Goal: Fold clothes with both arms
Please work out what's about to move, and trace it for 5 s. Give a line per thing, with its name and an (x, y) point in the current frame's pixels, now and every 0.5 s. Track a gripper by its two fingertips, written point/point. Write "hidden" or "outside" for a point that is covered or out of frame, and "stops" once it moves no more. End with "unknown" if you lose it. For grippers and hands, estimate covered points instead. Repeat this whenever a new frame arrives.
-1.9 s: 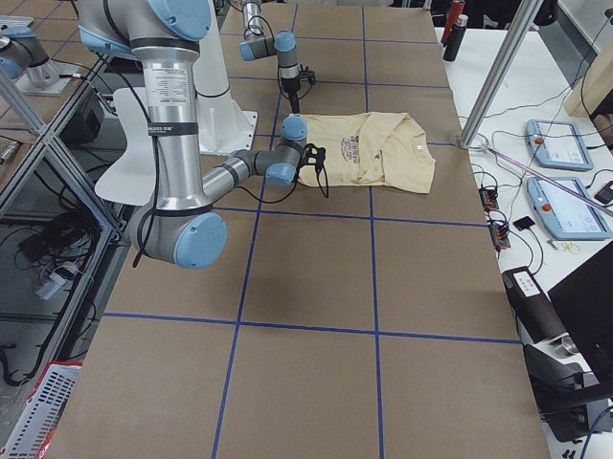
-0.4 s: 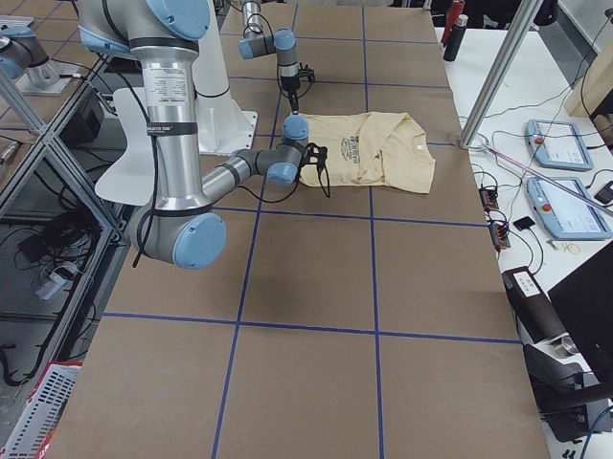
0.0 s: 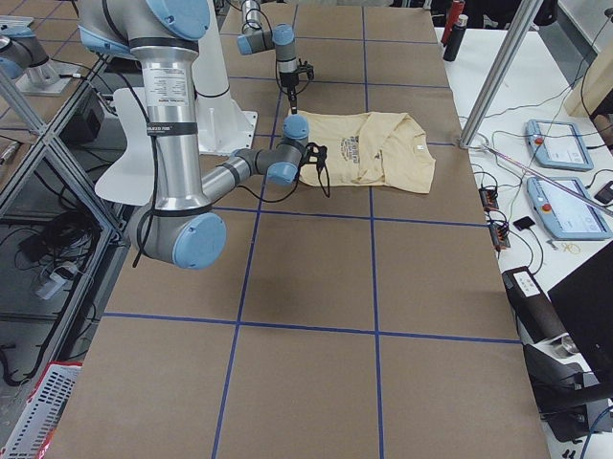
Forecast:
pale yellow T-shirt: (364, 150) (362, 148) (353, 147) (342, 146) (336, 146) (344, 146) (352, 147) (357, 147) (359, 146) stops
robot's left gripper: (295, 114)/(295, 114) (293, 107)/(293, 107) (282, 102)/(282, 102) (264, 97)/(264, 97) (281, 91)/(281, 91) (302, 82)/(302, 82) (325, 78)/(325, 78) (338, 70)/(338, 70) (345, 77)/(346, 77) (358, 79)/(358, 79) (368, 92)/(368, 92)
robot's right gripper: (297, 174)/(297, 175) (293, 170)/(293, 170) (278, 166)/(278, 167) (266, 161)/(266, 162) (296, 159)/(296, 159) (323, 151)/(323, 151) (334, 143)/(334, 143) (338, 143)/(338, 144) (349, 143)/(349, 143) (360, 146)/(360, 146) (372, 151)/(372, 152)

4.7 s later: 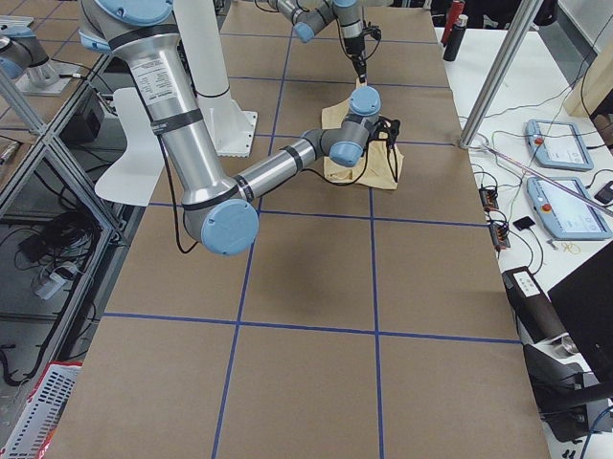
robot's left gripper: (363, 83)/(363, 84) (371, 98)/(371, 98) (374, 103)/(374, 103) (380, 108)/(380, 108) (382, 107)/(382, 108) (382, 107)/(383, 108) (381, 105)/(384, 109) (379, 100)/(386, 107) (381, 97)/(387, 104) (380, 93)/(386, 99) (378, 92)/(384, 98)
robot's right gripper: (365, 148)/(365, 149) (379, 155)/(378, 155) (386, 163)/(386, 164) (389, 170)/(389, 170) (390, 171)/(390, 172) (391, 169)/(391, 169) (393, 167)/(393, 169) (399, 159)/(392, 177) (391, 151)/(382, 171) (370, 157)/(359, 176) (355, 164)/(343, 183)

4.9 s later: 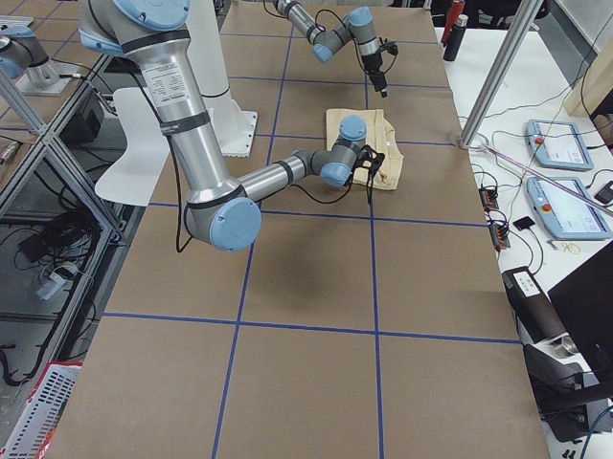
pale yellow T-shirt: (363, 148) (363, 148) (363, 148) (363, 148) (362, 148) (354, 147) (332, 144) (320, 143) (313, 143) stops
robot's left gripper: (379, 92)/(385, 98) (378, 92)/(384, 98) (378, 92)/(384, 98) (378, 92)/(384, 98) (378, 92)/(384, 98) (378, 92)/(384, 98) (378, 91)/(384, 97) (376, 88)/(382, 93) (375, 88)/(381, 93) (367, 89)/(372, 94) (352, 86)/(356, 89)
robot's right gripper: (358, 164)/(347, 183) (341, 164)/(330, 182) (338, 166)/(327, 184) (337, 169)/(329, 182) (333, 173)/(333, 174) (320, 160)/(319, 161) (287, 134)/(287, 135) (269, 123)/(268, 124) (273, 112)/(265, 123) (312, 110)/(299, 128) (345, 116)/(332, 136)

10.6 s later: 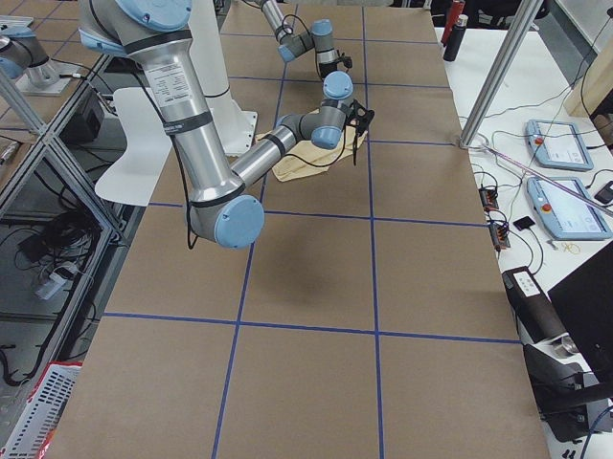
pale yellow T-shirt: (312, 142) (315, 141) (318, 139) (321, 137) (328, 135) (336, 133) stops
robot's left gripper: (335, 106)/(335, 106) (335, 107)/(335, 107) (345, 106)/(345, 107) (360, 104)/(360, 104) (375, 108)/(375, 108) (385, 109)/(386, 109) (390, 110)/(390, 110) (392, 110)/(393, 111) (394, 97)/(399, 102) (393, 80)/(397, 84) (387, 68)/(390, 71)
robot's right gripper: (351, 119)/(338, 139) (351, 119)/(338, 139) (351, 119)/(338, 140) (351, 120)/(338, 140) (352, 122)/(339, 142) (351, 124)/(338, 144) (350, 123)/(338, 143) (352, 123)/(339, 143) (348, 124)/(336, 144) (336, 126)/(328, 145) (321, 126)/(319, 143)

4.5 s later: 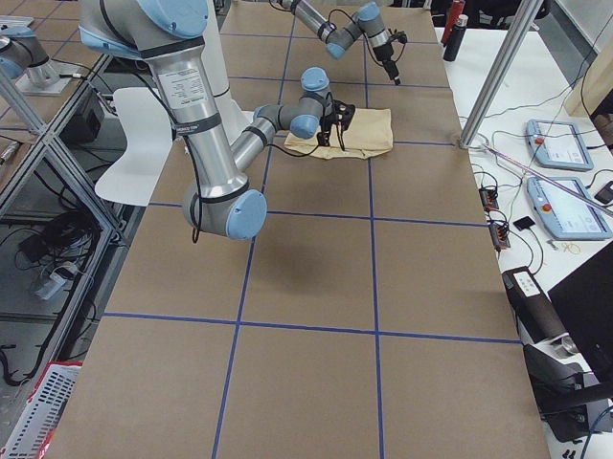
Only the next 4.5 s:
robot's left gripper: (393, 81)/(398, 86) (387, 68)/(391, 72) stops
robot's right gripper: (337, 126)/(328, 145) (322, 126)/(320, 143) (308, 130)/(310, 144) (304, 133)/(306, 146) (304, 139)/(306, 151) (302, 141)/(304, 153) (301, 149)/(303, 161) (307, 143)/(310, 156) (322, 134)/(327, 146) (340, 137)/(346, 149)

